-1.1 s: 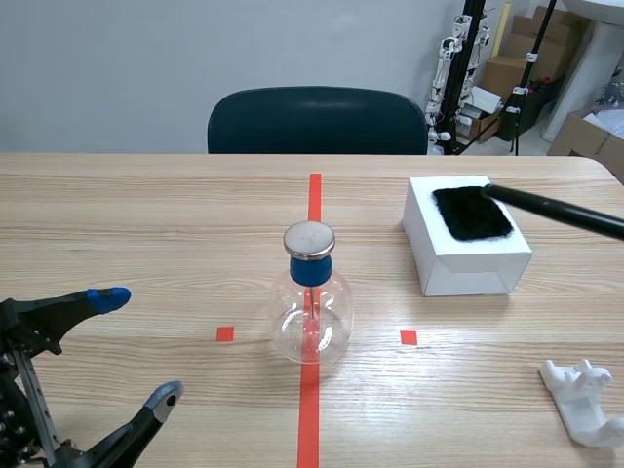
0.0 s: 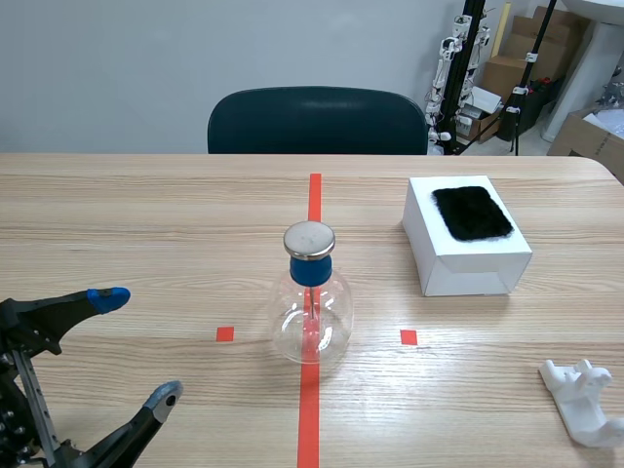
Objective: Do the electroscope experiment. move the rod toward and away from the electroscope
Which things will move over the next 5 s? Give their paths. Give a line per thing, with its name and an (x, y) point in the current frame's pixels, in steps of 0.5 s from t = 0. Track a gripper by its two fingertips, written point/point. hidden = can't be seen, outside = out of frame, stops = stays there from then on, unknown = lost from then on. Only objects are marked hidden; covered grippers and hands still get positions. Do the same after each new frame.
black rod: hidden (595, 46) (491, 92) (430, 159) (434, 182) (433, 187) (443, 146) (523, 83) (574, 190) (583, 266) (576, 312)
robot's right gripper: outside outside outside (546, 147)/(549, 133) (542, 163)/(544, 150) (542, 172)/(542, 159) (548, 154)/(551, 140) outside outside outside outside

